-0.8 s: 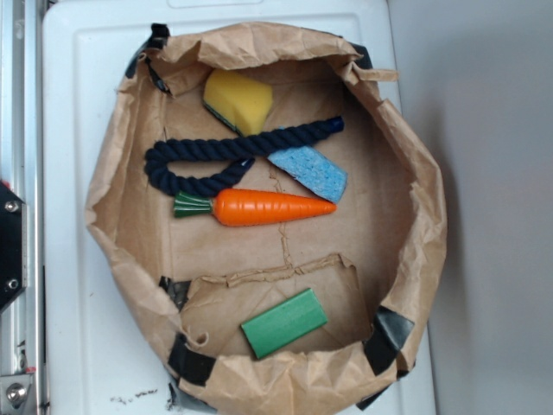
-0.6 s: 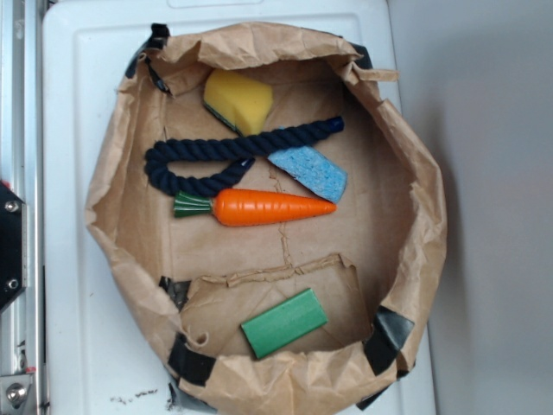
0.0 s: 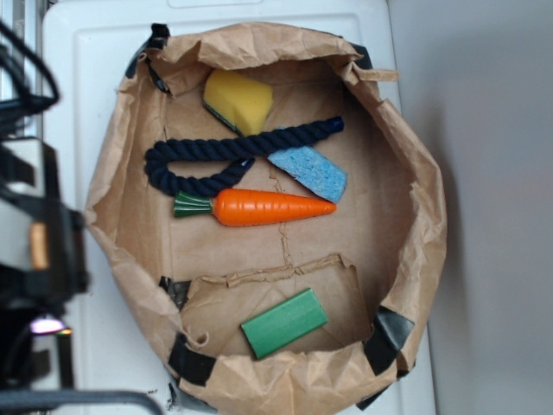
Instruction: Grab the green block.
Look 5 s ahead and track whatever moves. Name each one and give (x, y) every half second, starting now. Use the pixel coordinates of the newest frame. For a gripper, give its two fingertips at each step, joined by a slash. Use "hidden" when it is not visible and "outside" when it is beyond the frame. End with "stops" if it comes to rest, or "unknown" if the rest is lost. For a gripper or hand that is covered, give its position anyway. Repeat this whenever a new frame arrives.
black robot gripper: (35, 186)/(41, 346) (173, 200)/(179, 342) (219, 186)/(230, 322) (266, 171)/(282, 302) (259, 190)/(283, 308) (238, 217)/(271, 321) (236, 244)/(271, 334) (258, 268)/(287, 345) (270, 288)/(294, 350) (280, 300)/(300, 348) (269, 277)/(287, 318)

